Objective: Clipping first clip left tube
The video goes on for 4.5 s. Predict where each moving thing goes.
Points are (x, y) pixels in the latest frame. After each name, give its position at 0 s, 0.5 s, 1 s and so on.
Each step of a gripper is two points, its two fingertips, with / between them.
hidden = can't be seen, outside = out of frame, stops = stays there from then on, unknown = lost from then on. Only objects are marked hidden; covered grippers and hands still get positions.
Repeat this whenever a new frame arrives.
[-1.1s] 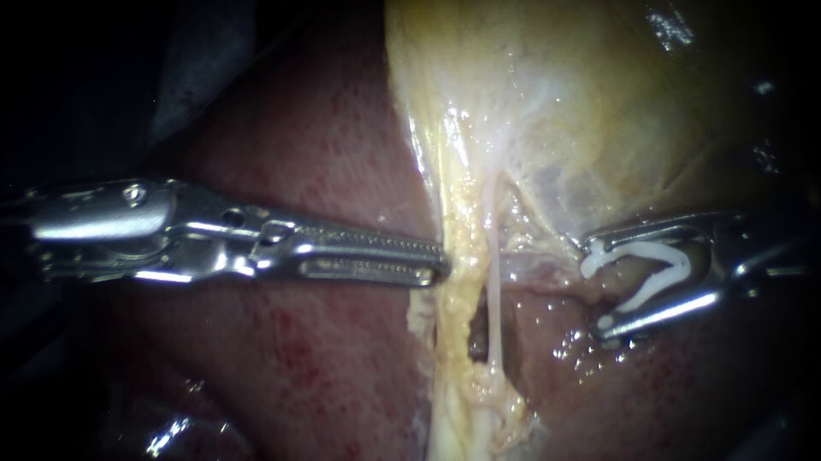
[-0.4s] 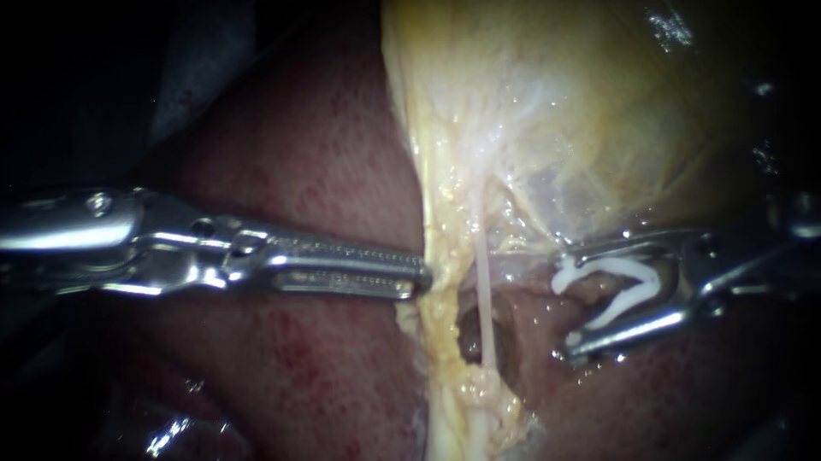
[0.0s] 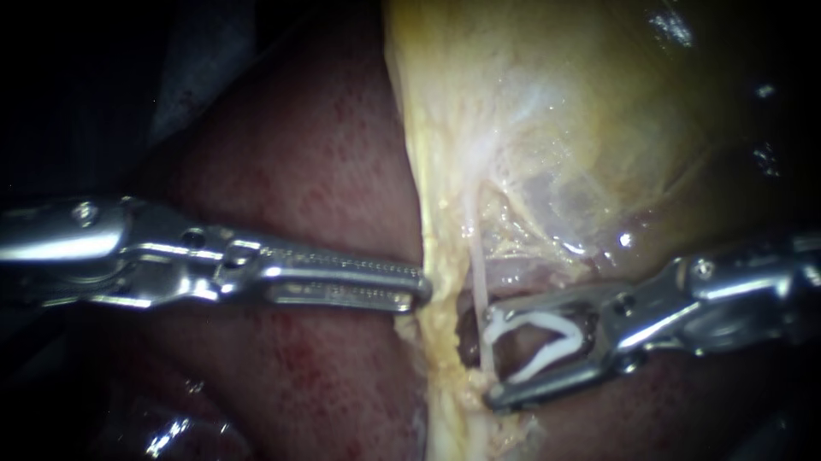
white surgical clip: (534, 347) (493, 361) (486, 357) (448, 369) (433, 369) (446, 372) (446, 373) stops
right gripper: (486, 316)/(490, 405) (446, 333)/(448, 416) (444, 329)/(440, 406) (402, 346)/(412, 421) (390, 353)/(398, 420) (402, 361)/(408, 415) (402, 363)/(405, 412) (400, 370)/(401, 406) (397, 379)/(399, 400) (399, 378)/(400, 400)

